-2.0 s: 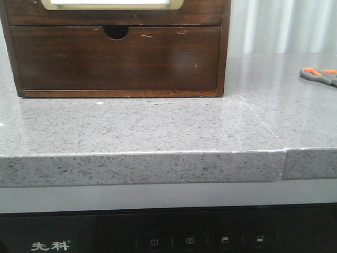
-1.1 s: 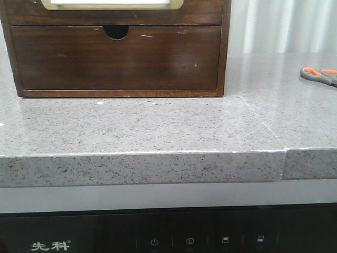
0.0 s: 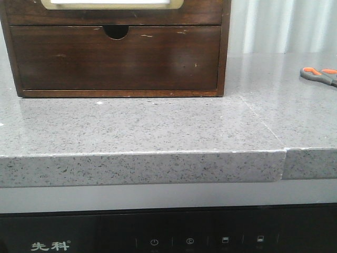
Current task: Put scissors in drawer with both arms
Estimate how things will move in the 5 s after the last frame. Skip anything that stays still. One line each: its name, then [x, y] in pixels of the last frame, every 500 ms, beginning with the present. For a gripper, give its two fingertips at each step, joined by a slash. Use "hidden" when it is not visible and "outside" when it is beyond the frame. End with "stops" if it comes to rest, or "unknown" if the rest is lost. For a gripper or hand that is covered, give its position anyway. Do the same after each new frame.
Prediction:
wooden drawer with white handle: [115, 11] [115, 11] [115, 11] [115, 11] [115, 11] [115, 11] [115, 11] [115, 11] [120, 15] [120, 16] [119, 18]
left gripper: outside outside outside outside [55, 38]/[53, 35] [64, 27]/[61, 13] [69, 14]/[66, 0] [56, 12]/[53, 0] [26, 18]/[24, 0] outside outside

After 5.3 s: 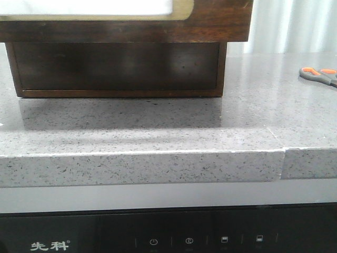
grey and orange scissors: [325, 77] [325, 77] [325, 77] [325, 77] [325, 77] [325, 77] [325, 77] [327, 38] [329, 7] hidden hidden
right gripper: outside outside outside outside [335, 70]/[336, 70] [330, 86]/[336, 85] [335, 89]/[336, 88] outside outside outside outside

